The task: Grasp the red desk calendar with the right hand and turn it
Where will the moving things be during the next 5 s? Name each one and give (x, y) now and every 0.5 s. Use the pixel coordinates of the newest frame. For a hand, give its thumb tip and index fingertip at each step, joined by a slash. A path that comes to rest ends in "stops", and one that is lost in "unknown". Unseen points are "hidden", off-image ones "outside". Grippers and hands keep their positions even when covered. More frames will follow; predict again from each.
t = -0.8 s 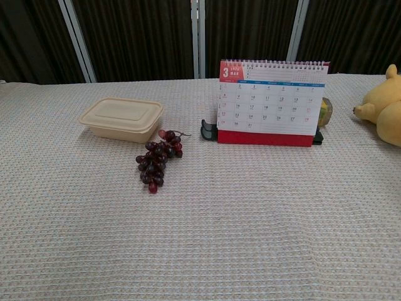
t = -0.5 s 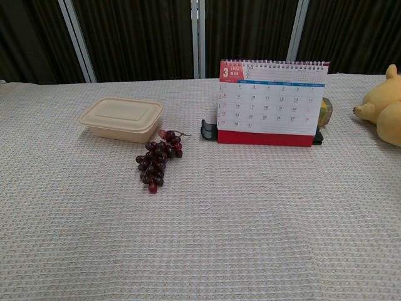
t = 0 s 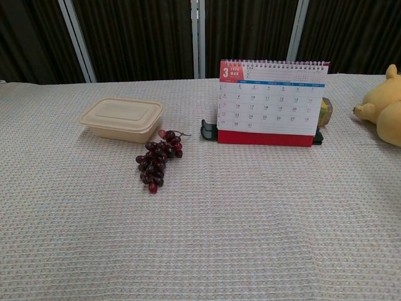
red desk calendar: (271, 103) (271, 103) (271, 103) (271, 103) (264, 100) (258, 98) (258, 97) (259, 98) stops
right robot hand: outside (341, 127)/(353, 150) (322, 130)/(332, 144) (307, 132)/(315, 139) (294, 129)/(295, 139) (271, 107)/(274, 119) (261, 65)/(275, 83) (285, 2)/(280, 26) (281, 24)/(278, 45) (289, 11)/(282, 20) (305, 5)/(305, 7)

